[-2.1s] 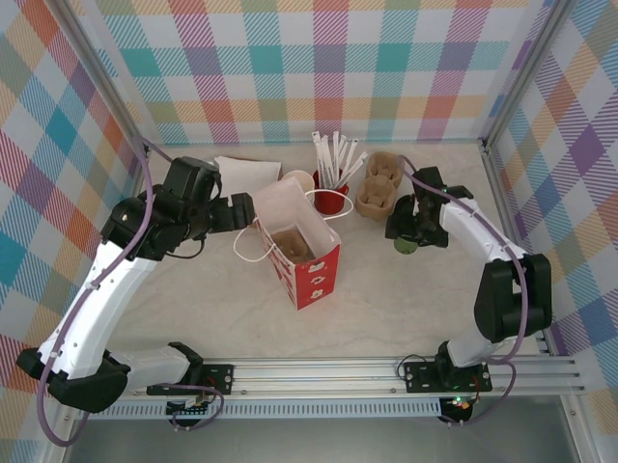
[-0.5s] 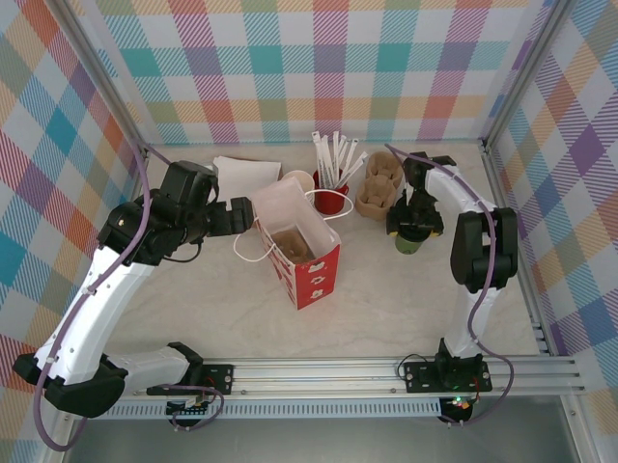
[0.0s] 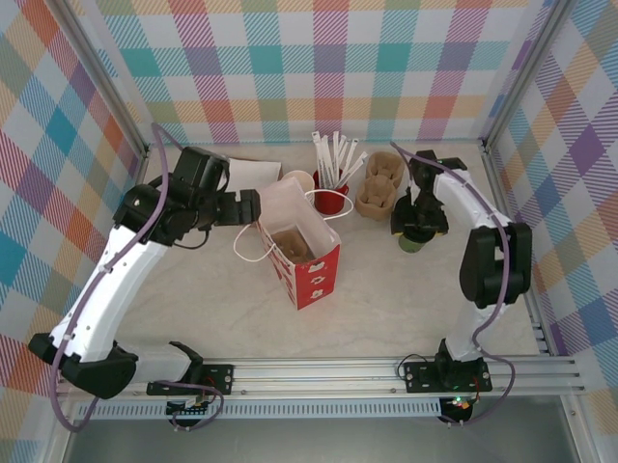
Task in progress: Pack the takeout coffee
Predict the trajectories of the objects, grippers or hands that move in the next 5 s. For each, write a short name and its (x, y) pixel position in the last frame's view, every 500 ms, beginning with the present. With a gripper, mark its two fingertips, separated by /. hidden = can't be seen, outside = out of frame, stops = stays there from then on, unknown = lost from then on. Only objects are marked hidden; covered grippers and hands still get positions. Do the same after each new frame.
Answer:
red and white paper bag: (297, 243) (297, 243) (300, 246) (303, 248) (306, 251) (309, 253) stops
green coffee cup with black lid: (414, 235) (413, 236) (387, 233) (361, 230) (337, 240) (319, 252) (321, 256) (323, 260) stops
brown pulp cup carrier: (296, 253) (296, 253) (300, 255) (303, 258) (306, 261) (308, 265) stops
robot's left gripper: (210, 206)/(250, 204) (227, 191)/(260, 196) (250, 195)/(265, 198) (264, 201)/(268, 201) (270, 207)/(274, 207) (271, 211)/(275, 210) (268, 213)/(272, 213) (267, 215)/(271, 215) (269, 213)/(273, 213) stops
robot's right gripper: (400, 234)/(429, 234) (397, 234)/(427, 234) (380, 229)/(412, 225) (347, 226)/(379, 220) (315, 242)/(348, 232) (298, 255)/(330, 243) (297, 263)/(329, 251) (305, 261)/(336, 250) (307, 266)/(337, 254) (309, 270)/(337, 255) (309, 273)/(337, 258)

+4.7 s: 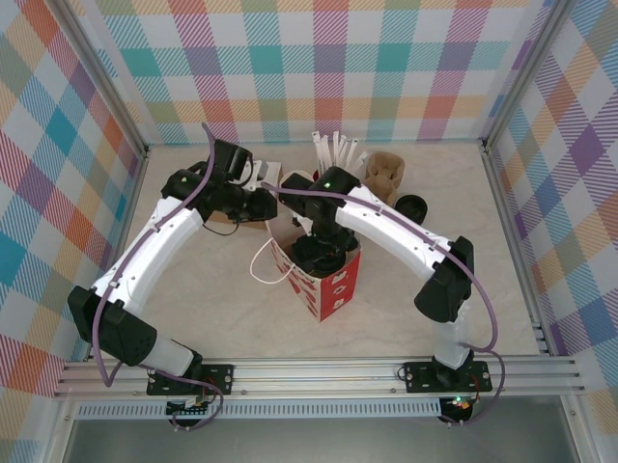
robot's right gripper: (309, 271)/(337, 256) (310, 274)/(337, 259) (311, 277)/(338, 261) (311, 278)/(338, 263) (311, 284)/(336, 269) stops

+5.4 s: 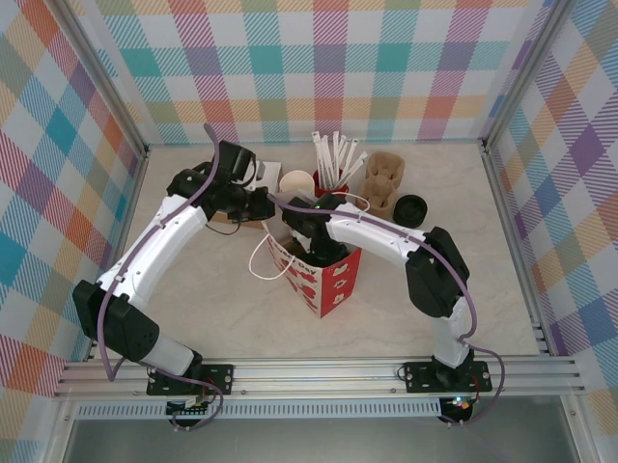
robot's right gripper: (308, 285)/(333, 271) (308, 285)/(333, 271) (308, 285)/(332, 271) (308, 288)/(332, 273) (308, 288)/(332, 273) (303, 283)/(332, 266) (297, 268)/(328, 252) (295, 255)/(327, 240) (297, 248)/(330, 233) (311, 230)/(347, 216) (345, 214)/(381, 207)

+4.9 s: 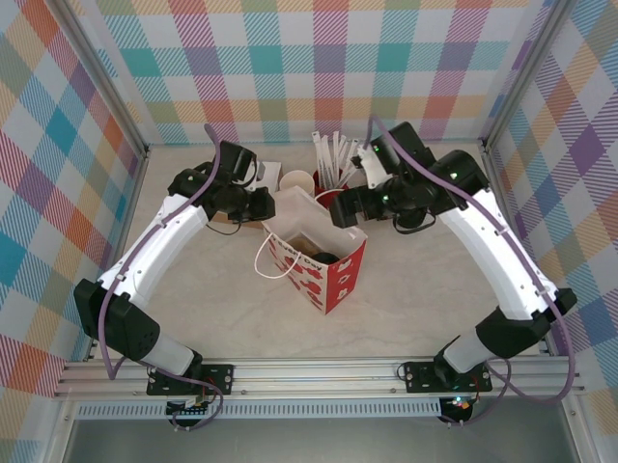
white wrapped straw: (348, 176) (348, 176) (348, 176) (348, 176) (348, 176) (347, 176) (346, 176) (349, 170) (357, 158) (368, 155) (369, 161)
white wrapped straw: (345, 168) (345, 168) (345, 168) (345, 168) (345, 168) (345, 168) (345, 168) (349, 169) (362, 172) (364, 174) (366, 176)
robot's left gripper: (267, 213)/(272, 212) (265, 212)/(275, 211) (248, 204)/(274, 200) (198, 226)/(233, 219) (183, 228)/(221, 217) (182, 228)/(221, 217) (181, 229)/(220, 219) (181, 229)/(220, 219) (182, 229)/(221, 219) stops
robot's right gripper: (337, 215)/(373, 206) (385, 225)/(418, 229) (386, 223)/(414, 231) (373, 196)/(393, 206) (364, 169)/(380, 179) (353, 159)/(364, 165) (357, 164)/(358, 165) (365, 150)/(366, 151) (373, 140)/(374, 140) (393, 132)/(394, 132) (405, 142)/(406, 142)

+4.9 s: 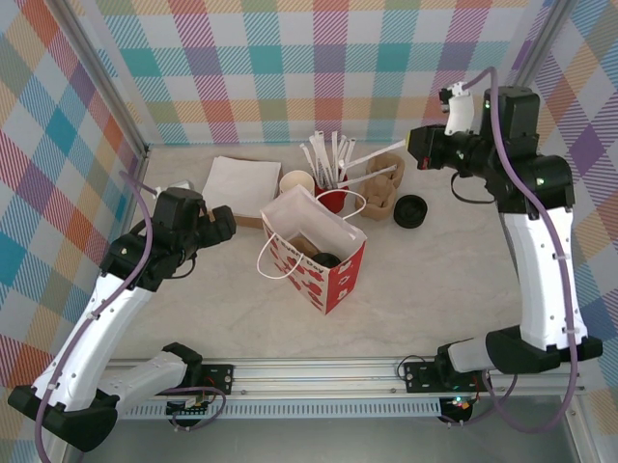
white wrapped straw: (376, 153) (344, 187) (313, 215) (299, 224) (298, 234) (306, 241) (314, 249) stops
robot's left gripper: (186, 227)/(225, 217) (188, 230)/(226, 219) (187, 234)/(224, 221) (187, 233)/(224, 221) (188, 231)/(225, 219) (188, 231)/(225, 218) (190, 232)/(227, 218) (192, 233)/(230, 219) (186, 230)/(220, 211) (196, 227)/(216, 203) (210, 228)/(223, 206)
robot's right gripper: (407, 136)/(408, 136) (379, 167)/(380, 167) (329, 189)/(329, 189) (305, 206)/(306, 205) (295, 218)/(297, 217) (292, 223)/(298, 220) (296, 221)/(312, 211) (313, 201)/(336, 187) (342, 208)/(375, 190) (359, 225)/(396, 209) (360, 230)/(397, 215)

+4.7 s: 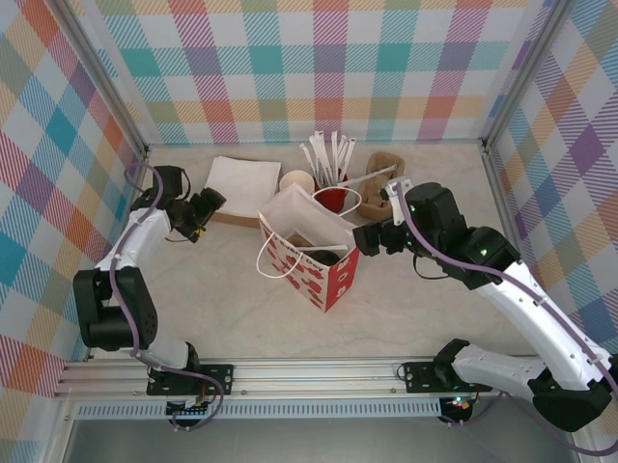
white paper napkin: (240, 186) (240, 186) (240, 186) (241, 185) (242, 183) (215, 165) (243, 162) (285, 164) (296, 188) (290, 200) (294, 205)
robot's left gripper: (204, 228)/(221, 205) (212, 223)/(224, 204) (214, 214)/(223, 199) (215, 202)/(221, 192) (218, 196)/(218, 196) (203, 154)/(203, 154) (225, 108)/(225, 108) (283, 145)/(283, 145) (299, 169)/(299, 169) (307, 172)/(307, 172) (307, 167)/(307, 167)
robot's right gripper: (359, 229)/(396, 213) (362, 233)/(399, 219) (363, 236)/(400, 222) (363, 237)/(400, 223) (365, 235)/(402, 222) (370, 225)/(408, 211) (355, 204)/(391, 181) (327, 190)/(352, 152) (303, 188)/(314, 140) (293, 198)/(294, 162) (298, 191)/(298, 191)

